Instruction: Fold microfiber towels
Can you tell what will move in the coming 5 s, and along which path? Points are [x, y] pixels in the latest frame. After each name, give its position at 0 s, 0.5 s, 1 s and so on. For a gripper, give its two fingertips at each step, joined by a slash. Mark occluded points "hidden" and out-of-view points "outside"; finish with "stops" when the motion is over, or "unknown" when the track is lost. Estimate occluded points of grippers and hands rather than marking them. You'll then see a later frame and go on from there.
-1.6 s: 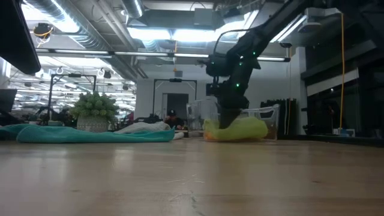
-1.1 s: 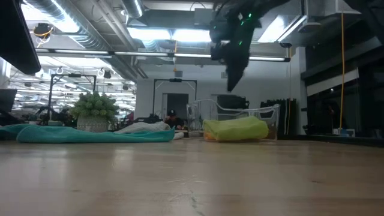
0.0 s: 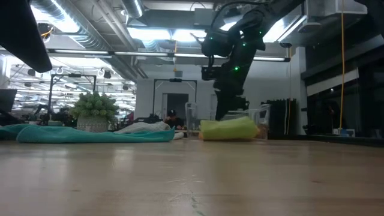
teal microfiber towel: [84, 134] [84, 134] [84, 134] [84, 134] [84, 134] [84, 134] [84, 134] [84, 134] [86, 135] [117, 137] [180, 141]
robot's left gripper: [47, 69]/[47, 71] [47, 69]/[46, 71] [47, 69]/[47, 71] [63, 65]/[64, 68] [91, 10]/[91, 9] [100, 65]/[100, 65] [104, 68]/[104, 68] stops
robot's right gripper: [216, 121]/[218, 120] [225, 123]/[228, 118] [224, 116]/[226, 112] [247, 94]/[246, 92] [255, 96]/[255, 95] [227, 85]/[225, 89] [179, 113]/[179, 108] [170, 141]/[168, 133] [174, 143]/[174, 142] [209, 153]/[209, 153] [274, 150]/[274, 150]

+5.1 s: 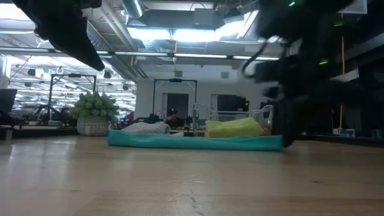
teal microfiber towel: [193, 142] [203, 143] [213, 144] [223, 145] [222, 145] [222, 144] [221, 144] [221, 143] [215, 131] [197, 103] [185, 74]
robot's left gripper: [103, 70]/[103, 69] [139, 81]/[140, 79] [157, 134]/[161, 132] [163, 132]/[168, 129] [163, 140]/[168, 137] [176, 132]/[181, 128] [178, 131]/[182, 127] [185, 126]/[188, 123] [190, 94]/[190, 94] [157, 43]/[157, 43] outside
robot's right gripper: [283, 149]/[283, 149] [299, 149]/[299, 149] [321, 158]/[320, 158] [325, 161]/[325, 161] [325, 161]/[324, 160] [325, 161]/[324, 160] [325, 161]/[324, 160] [325, 160]/[324, 160] [303, 130]/[303, 130] [319, 92]/[318, 92] [274, 5]/[273, 5]

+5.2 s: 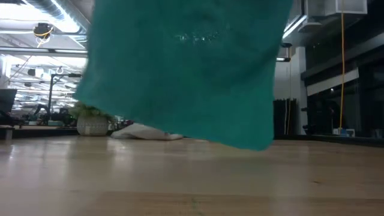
teal microfiber towel: [183, 63] [197, 88] [211, 113] [213, 131] [213, 135] [223, 123] [219, 126] [216, 129] [213, 131] [209, 134] [210, 135]
robot's left gripper: outside outside [169, 17]/[169, 17] [170, 75]/[170, 75] [165, 81]/[165, 81] [140, 68]/[140, 68] [156, 73]/[156, 73] [167, 74]/[167, 74] [169, 88]/[169, 88] [167, 86]/[167, 86] [163, 92]/[163, 92]
robot's right gripper: outside outside [286, 48]/[286, 48] [266, 92]/[266, 92] [275, 100]/[274, 100] [325, 94]/[325, 95] [297, 97]/[297, 97] [268, 89]/[268, 89] [275, 108]/[275, 108] [279, 112]/[279, 112] [288, 114]/[288, 114]

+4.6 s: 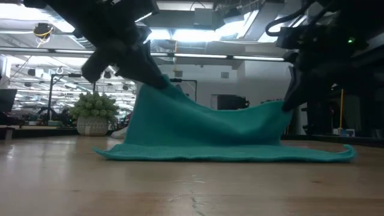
teal microfiber towel: [209, 134] [211, 136] [213, 137] [214, 138] [218, 139] [222, 142] [220, 148] [221, 151] [221, 151] [221, 152] [215, 151]
robot's left gripper: [166, 86]/[166, 86] [163, 96]/[163, 96] [157, 101]/[157, 101] [152, 106]/[152, 106] [137, 111]/[137, 111] [131, 118]/[131, 118] [128, 122]/[119, 122] [134, 76]/[125, 71] [160, 77]/[159, 75] [167, 88]/[170, 87] [166, 90]/[169, 89]
robot's right gripper: [282, 113]/[282, 113] [290, 114]/[290, 114] [306, 122]/[306, 122] [321, 141]/[321, 141] [347, 148]/[344, 148] [362, 150]/[352, 149] [368, 150]/[350, 149] outside/[361, 128] [307, 122]/[297, 120] [285, 126]/[281, 127] [280, 158]/[277, 156]

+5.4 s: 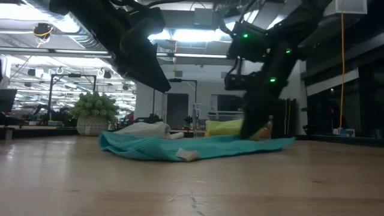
teal microfiber towel: [193, 146] [191, 146] [191, 148] [191, 150] [246, 158] [273, 158] [284, 158] stops
robot's left gripper: [166, 90]/[169, 89] [166, 90]/[169, 89] [167, 70]/[170, 69] [163, 62]/[166, 61] [162, 61]/[165, 59] [154, 54]/[155, 47] [151, 48]/[148, 43] [151, 47]/[148, 44] [158, 51]/[155, 48] [168, 41]/[167, 34] [189, 27]/[187, 13]
robot's right gripper: [239, 144]/[238, 142] [204, 117]/[205, 117] [178, 126]/[179, 128] [152, 164]/[155, 163] [287, 202]/[275, 197] [306, 109]/[299, 109] [343, 83]/[328, 83] [350, 100]/[336, 99] [371, 103]/[352, 104] [337, 90]/[313, 91] [339, 90]/[313, 91]

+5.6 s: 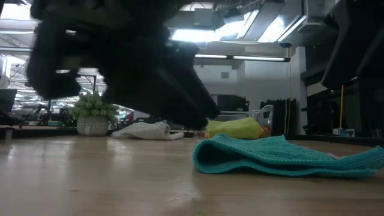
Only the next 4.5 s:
teal microfiber towel: [284, 158] [282, 158] [277, 159] [280, 159] [282, 158] [281, 156] [277, 151] [269, 81] [245, 97] [236, 114]
robot's left gripper: [217, 116]/[206, 126] [210, 144]/[193, 161] [196, 154]/[172, 171] [203, 155]/[185, 171] [205, 160]/[188, 178] [208, 161]/[199, 172] [211, 145]/[211, 145] [206, 26]/[206, 26] [192, 6]/[192, 6] [193, 56]/[193, 56]
robot's right gripper: [364, 98]/[328, 99] outside/[356, 110] outside/[348, 147] [377, 192]/[333, 169] [367, 201]/[327, 179] [340, 188]/[335, 185] [325, 174]/[324, 174] [313, 56]/[312, 56] [291, 61]/[290, 61] [259, 78]/[259, 78]

